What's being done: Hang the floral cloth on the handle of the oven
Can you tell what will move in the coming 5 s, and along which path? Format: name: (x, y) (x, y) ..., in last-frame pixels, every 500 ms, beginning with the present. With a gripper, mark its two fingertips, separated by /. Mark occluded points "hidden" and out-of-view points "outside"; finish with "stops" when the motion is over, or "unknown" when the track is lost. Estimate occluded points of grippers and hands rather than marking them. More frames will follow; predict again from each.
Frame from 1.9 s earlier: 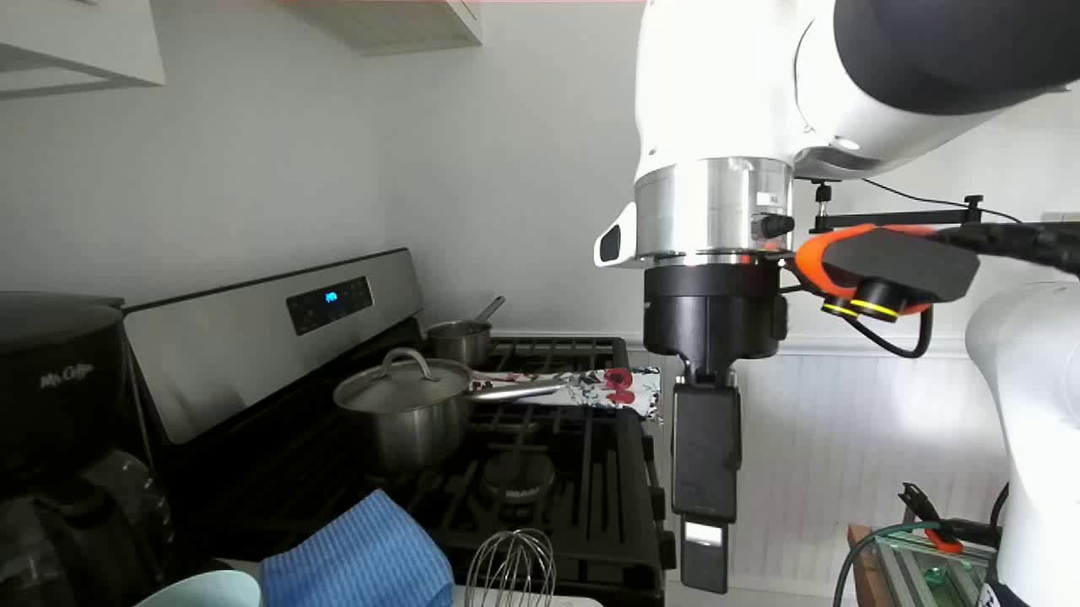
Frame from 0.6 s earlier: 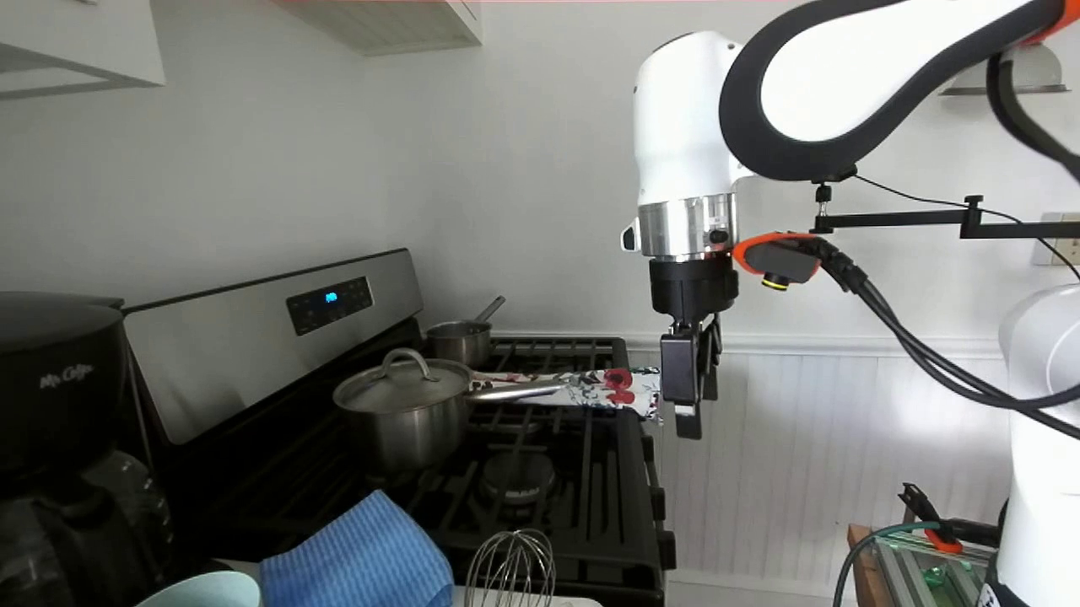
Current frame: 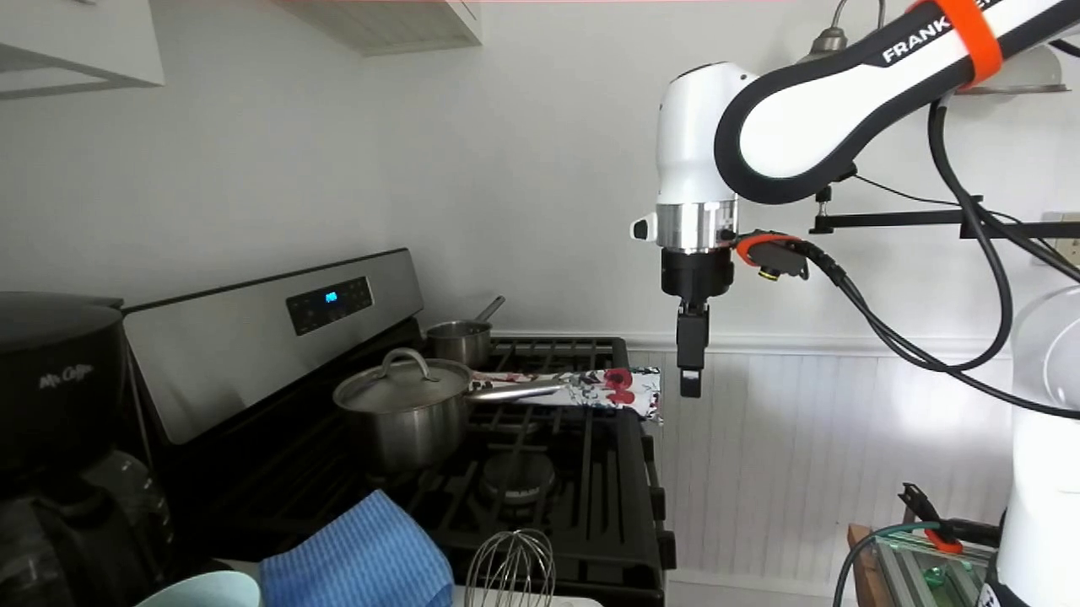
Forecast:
floral cloth: (562, 390) (562, 390) (562, 390) (562, 390) (562, 390) (563, 388) (570, 380) (585, 363) (620, 348) (634, 327) (652, 305)
gripper: (693, 364)/(690, 393) (689, 361)/(683, 389) (670, 361)/(666, 387) (649, 370)/(648, 397) (639, 393)/(641, 416) (641, 397)/(643, 406) (645, 380)/(645, 381) (680, 333)/(680, 334) (707, 276)/(708, 277) (712, 213)/(712, 213) (732, 160)/(733, 161)

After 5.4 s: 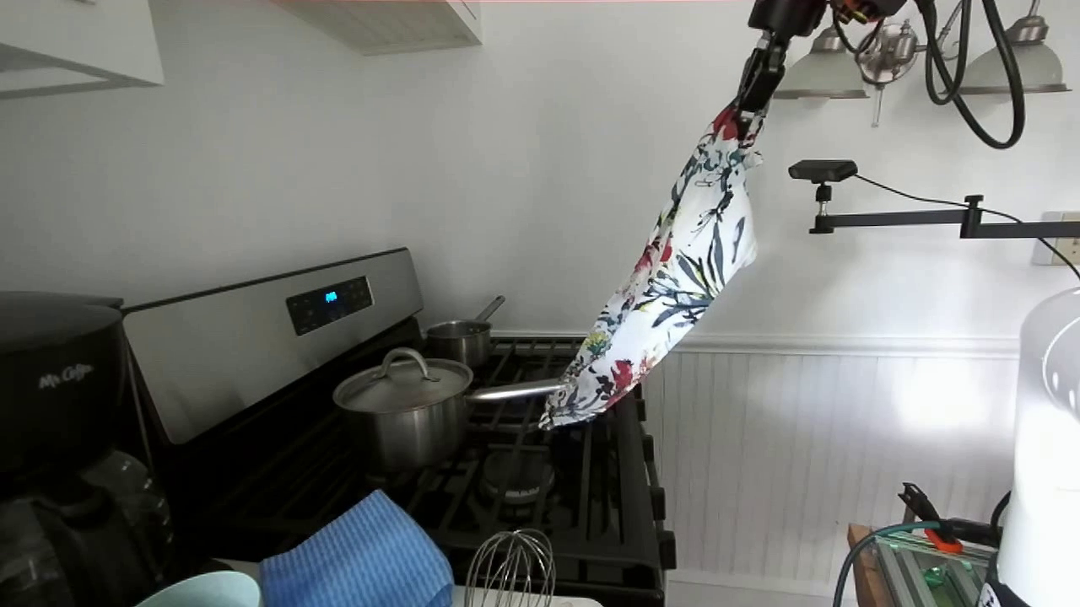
floral cloth: (667, 287) (683, 269) (697, 251) (700, 236) (699, 251) (697, 277) (698, 312) (700, 336) (694, 334) (678, 361) (672, 354)
gripper: (735, 138)/(736, 139) (740, 113)/(741, 114) (740, 92)/(740, 93) (729, 55)/(729, 55) (724, 63)/(723, 63) (720, 117)/(720, 117) (725, 161)/(725, 161) (720, 193)/(719, 193) (712, 188)/(711, 188) (691, 216)/(690, 216) (682, 206)/(680, 206)

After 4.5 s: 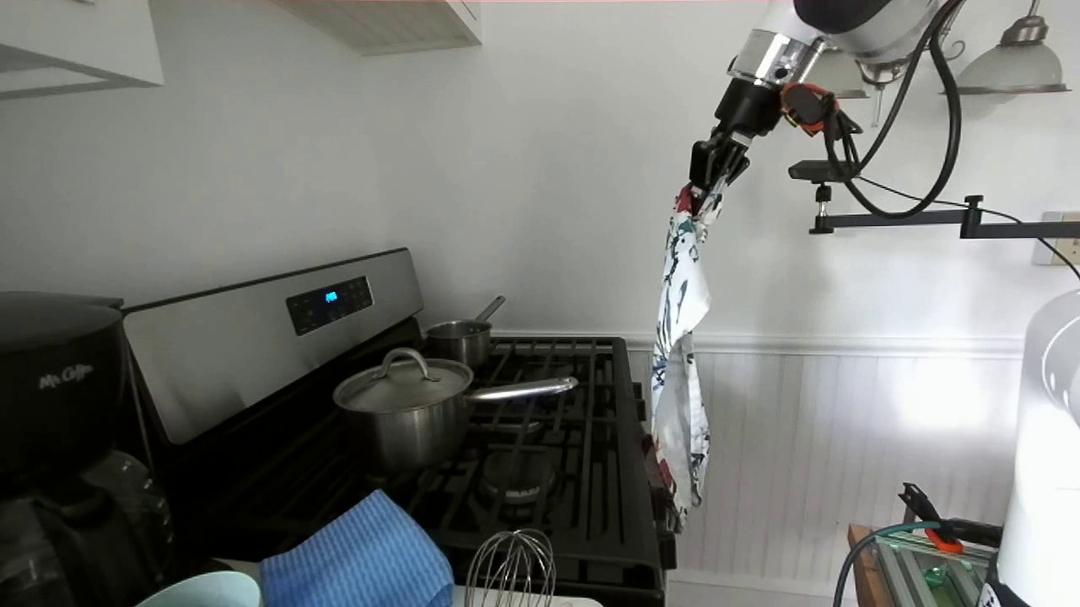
floral cloth: (678, 361) (673, 356) (663, 333) (660, 306) (664, 299) (667, 318) (662, 345) (650, 363) (653, 388) (665, 414) (681, 440)
gripper: (692, 214)/(691, 214) (682, 209)/(680, 208) (680, 174)/(678, 173) (688, 143)/(686, 141) (697, 123)/(695, 121) (702, 164)/(699, 163) (683, 191)/(681, 189) (662, 222)/(660, 221) (664, 255)/(662, 254) (679, 302)/(678, 301) (702, 354)/(700, 354)

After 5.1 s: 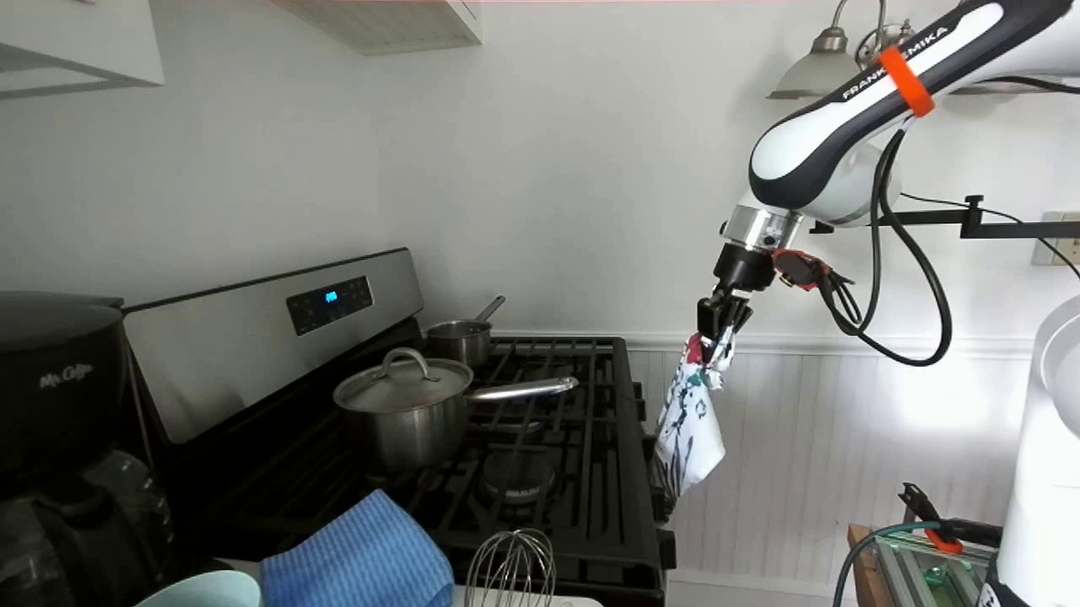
floral cloth: (683, 443) (696, 470) (710, 486) (724, 484) (737, 482) (741, 485) (691, 526) (670, 554) stops
gripper: (706, 361)/(704, 361) (737, 405)/(736, 406) (764, 438)/(763, 439) (804, 447)/(805, 449) (820, 434)/(820, 436) (829, 436)/(830, 438) (830, 435)/(839, 448) (809, 428)/(824, 460) (782, 427)/(783, 460) (765, 402)/(758, 432) (754, 381)/(744, 407)

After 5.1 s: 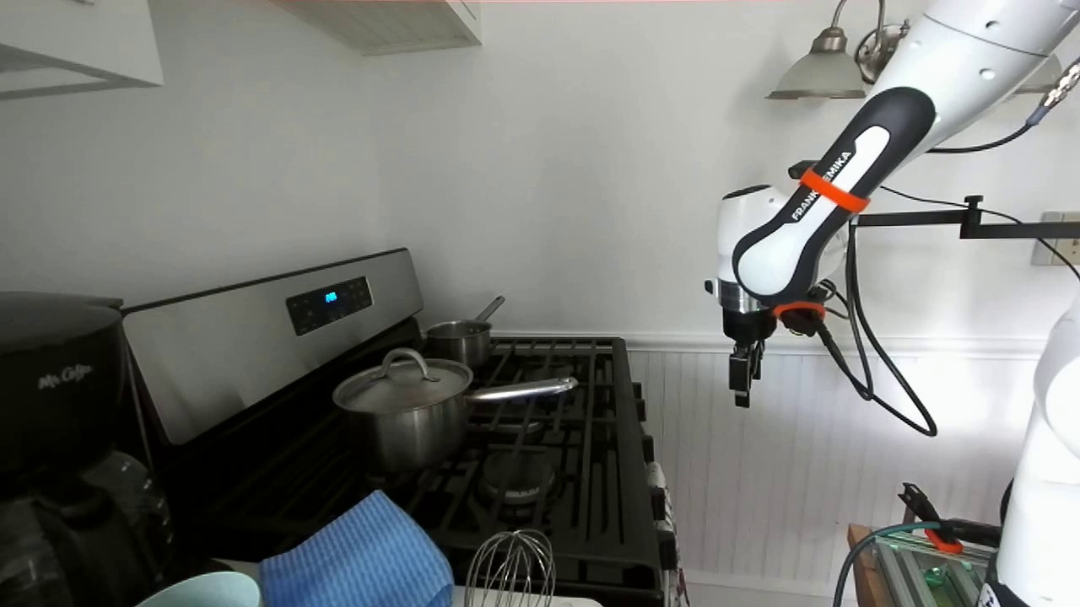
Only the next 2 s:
gripper: (753, 378)/(743, 404) (749, 363)/(738, 387) (750, 361)/(739, 385) (749, 358)/(738, 381) (745, 352)/(733, 374)

